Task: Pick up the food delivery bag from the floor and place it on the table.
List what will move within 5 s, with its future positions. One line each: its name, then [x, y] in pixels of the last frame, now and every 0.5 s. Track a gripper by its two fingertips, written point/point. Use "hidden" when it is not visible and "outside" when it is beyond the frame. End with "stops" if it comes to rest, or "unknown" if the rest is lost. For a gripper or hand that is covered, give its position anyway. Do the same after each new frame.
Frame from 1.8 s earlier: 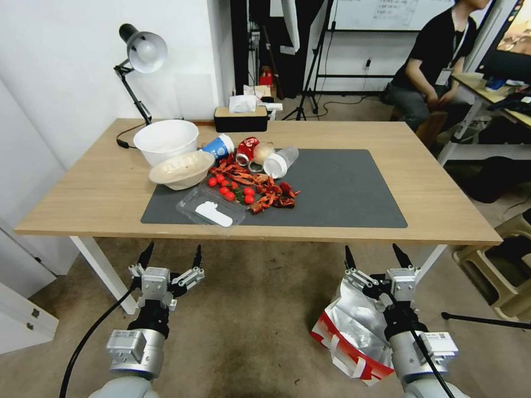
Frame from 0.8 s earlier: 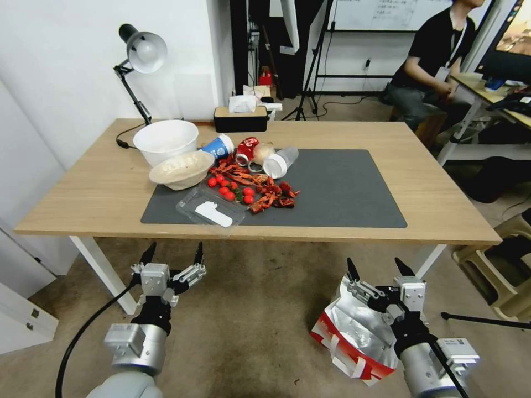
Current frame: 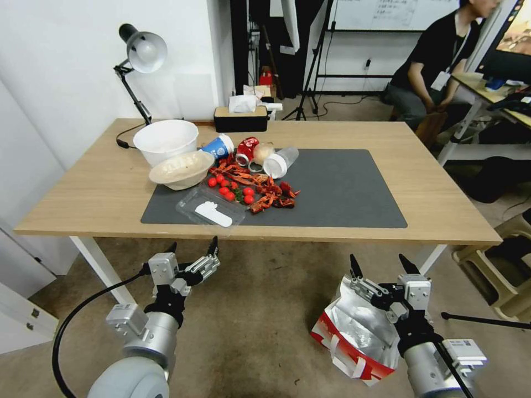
red and white delivery bag: [356, 332] [356, 332] [356, 332] [358, 331] [360, 329] [362, 328] [364, 326] [367, 324] [369, 322] [371, 320] [373, 318]
robot's right gripper: [400, 256]/[353, 256] [400, 256]/[352, 257] [399, 257]/[352, 258] [397, 258]/[350, 259] [395, 259]/[348, 260] [395, 260]/[348, 261] stops

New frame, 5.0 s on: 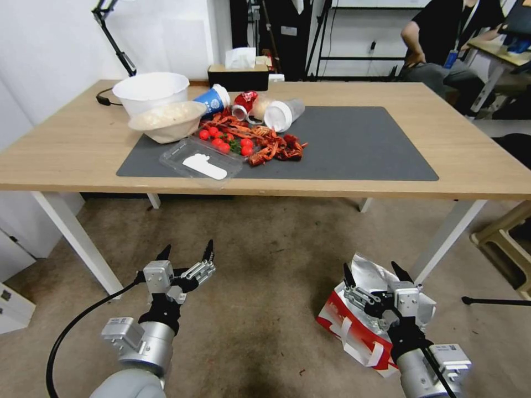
red and white delivery bag: [373, 318] [376, 315] [378, 312] [381, 310] [385, 306] [388, 303] [390, 300] [393, 298] [396, 295] [398, 294] [400, 293]
robot's left gripper: [173, 246]/[213, 241] [171, 244]/[212, 240] [169, 246]/[210, 241] [169, 248]/[210, 243] [168, 248]/[209, 244] [167, 250]/[209, 246] [167, 250]/[208, 247] stops
robot's right gripper: [393, 263]/[346, 265] [394, 263]/[348, 265] [392, 263]/[346, 266] [391, 264]/[345, 267] [390, 265]/[344, 268] [389, 266]/[344, 269] [389, 267]/[344, 270] [389, 268]/[343, 272] stops

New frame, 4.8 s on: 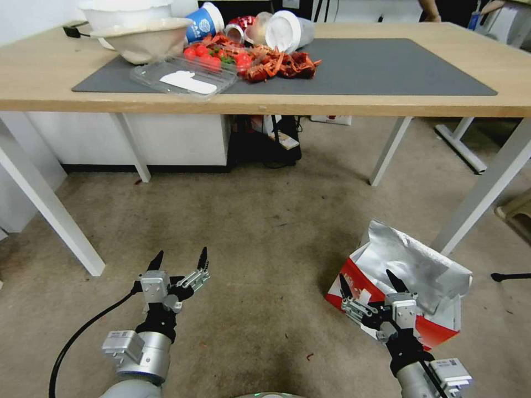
red and white delivery bag: [400, 293] [400, 293] [400, 293] [400, 293] [400, 293] [400, 293] [400, 293] [398, 293] [394, 296] [385, 308] [375, 320]
robot's left gripper: [165, 252]/[207, 248] [164, 252]/[206, 251] [164, 251]/[207, 250] [162, 256]/[204, 252] [160, 257]/[202, 253] [155, 259]/[198, 254] [152, 262]/[195, 257] [152, 263]/[195, 257] [150, 261]/[193, 256] [149, 259]/[193, 253] [150, 256]/[193, 249]
robot's right gripper: [387, 271]/[342, 275] [392, 257]/[348, 264] [388, 220]/[354, 235] [403, 208]/[377, 228] [403, 207]/[381, 229] [392, 219]/[374, 241] [375, 224]/[365, 242] [372, 233]/[369, 238] [370, 234]/[370, 234] [363, 245]/[363, 245] [353, 236]/[353, 236]

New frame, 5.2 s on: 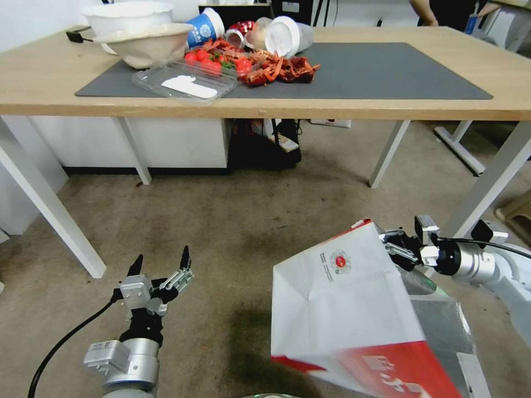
red and white delivery bag: [372, 324] [366, 327] [363, 330] [358, 333] [353, 335] stops
robot's right gripper: [347, 231]/[347, 231] [350, 241]/[351, 241] [352, 247]/[352, 247] [349, 246]/[349, 246] [346, 249]/[346, 249] [345, 250]/[345, 251] [344, 250]/[345, 250] [344, 251]/[344, 251] [343, 252]/[343, 252] stops

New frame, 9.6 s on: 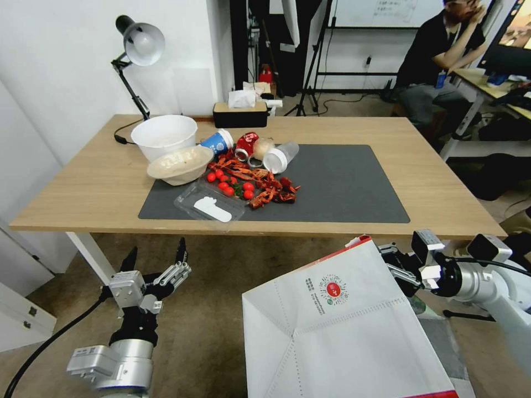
red and white delivery bag: [350, 344] [351, 345] [350, 344] [349, 323] [368, 247] [386, 170] [411, 148] [416, 163] [412, 165] [415, 156] [413, 151]
robot's right gripper: [342, 260]/[342, 260] [342, 261]/[342, 261] [342, 261]/[342, 261] [349, 244]/[349, 244] [393, 159]/[393, 159] [442, 64]/[442, 64] [492, 60]/[492, 60] [482, 90]/[482, 90] [475, 100]/[475, 100] [478, 99]/[478, 99] [479, 103]/[479, 103]

